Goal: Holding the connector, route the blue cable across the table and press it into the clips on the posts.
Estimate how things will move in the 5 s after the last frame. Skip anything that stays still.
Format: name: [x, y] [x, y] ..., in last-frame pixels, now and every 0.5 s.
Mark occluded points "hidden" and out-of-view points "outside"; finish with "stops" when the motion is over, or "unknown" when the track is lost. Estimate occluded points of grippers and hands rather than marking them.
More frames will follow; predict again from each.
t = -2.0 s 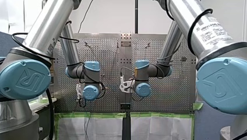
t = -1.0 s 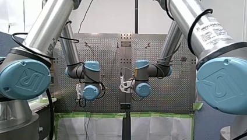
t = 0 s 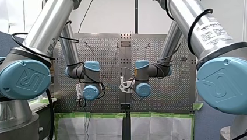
robot's right gripper: [132, 83] [132, 83] [132, 83] [132, 83] [132, 83] [132, 83] [132, 83] [132, 83] [131, 85] [130, 95] [127, 89]

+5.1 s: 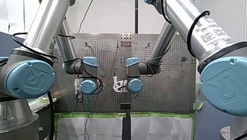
thin blue cable with connector: [100, 84] [98, 78] [94, 72] [91, 68] [89, 65] [88, 62] [87, 61] [85, 60] [84, 60] [83, 60] [82, 61]
robot's left gripper: [98, 81] [92, 74] [88, 64] [85, 54] [83, 51] [82, 47] [81, 43] [79, 42] [79, 44] [78, 43] [77, 44]
robot's right gripper: [125, 85] [120, 66] [114, 60] [111, 57] [107, 51] [107, 45] [106, 37] [105, 37] [105, 43] stops

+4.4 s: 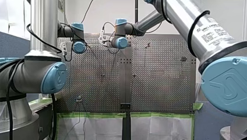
robot's left gripper: [78, 43] [77, 45] [79, 46] [79, 50] [77, 51] [79, 54] [80, 53] [82, 47] [86, 44] [90, 44] [93, 46]
robot's right gripper: [105, 43] [105, 42] [106, 42] [108, 41] [107, 45] [107, 49] [108, 50] stops

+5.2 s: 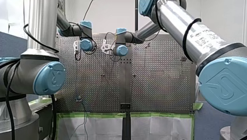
thin blue cable with connector: [87, 61] [87, 62] [88, 63] [88, 64] [88, 67] [89, 68] [89, 69] [90, 70] stops
robot's left gripper: [93, 46] [93, 49] [93, 50] [92, 57] [92, 68] [94, 73] [95, 77] [95, 74] [96, 77] [95, 74] [94, 78]
robot's right gripper: [109, 52] [109, 52] [110, 53] [111, 61] [113, 69] [115, 73] [117, 74] [119, 76] [122, 74] stops

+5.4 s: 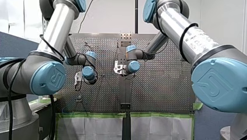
thin blue cable with connector: [91, 71] [92, 71] [92, 71] [93, 70] [94, 70] [95, 70] [95, 70] [95, 70] [96, 68] [96, 66] [96, 63]
robot's left gripper: [94, 80] [94, 76] [96, 74] [104, 70] [107, 73] [110, 75] [112, 76] [111, 78] [111, 74] [110, 65] [108, 57]
robot's right gripper: [122, 74] [122, 74] [122, 74] [123, 74] [124, 73] [124, 73] [124, 73] [124, 73] [125, 72] [125, 60] [125, 46]

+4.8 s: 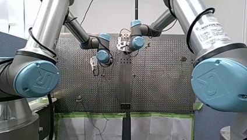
robot's left gripper: [109, 61] [107, 52] [108, 40] [109, 44] [109, 47] [111, 48] [110, 49] [110, 50] [110, 48] [112, 46] [118, 40]
robot's right gripper: [125, 51] [125, 42] [126, 41] [128, 41] [129, 42] [131, 42] [136, 45] [136, 45] [136, 45] [136, 44] [136, 41]

